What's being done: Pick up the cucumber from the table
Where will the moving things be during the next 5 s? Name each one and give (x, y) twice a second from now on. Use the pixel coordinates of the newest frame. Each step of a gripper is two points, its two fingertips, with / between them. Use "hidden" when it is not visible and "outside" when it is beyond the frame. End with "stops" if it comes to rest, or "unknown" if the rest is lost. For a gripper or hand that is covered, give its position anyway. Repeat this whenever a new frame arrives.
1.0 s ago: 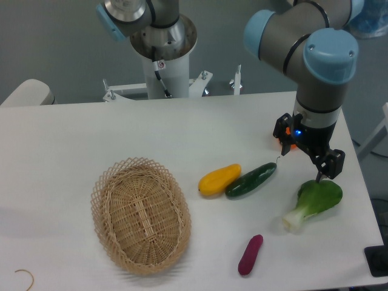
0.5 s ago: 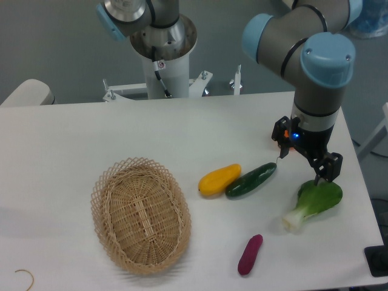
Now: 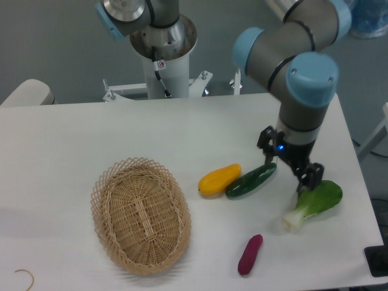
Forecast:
dark green cucumber: (251, 180) (251, 180) (251, 180) (251, 180) (251, 180) (251, 180) (251, 180) (254, 185) (259, 193) (236, 203) (206, 205)
gripper: (301, 185)/(272, 160) (275, 202)/(248, 179) (279, 191)/(255, 168) (285, 188)/(261, 167) (280, 182)/(257, 163) (275, 182)/(250, 165) (272, 184)/(249, 168) (266, 181)/(258, 175) (275, 185)/(268, 180) (255, 195)/(246, 189) (227, 196)/(218, 190)

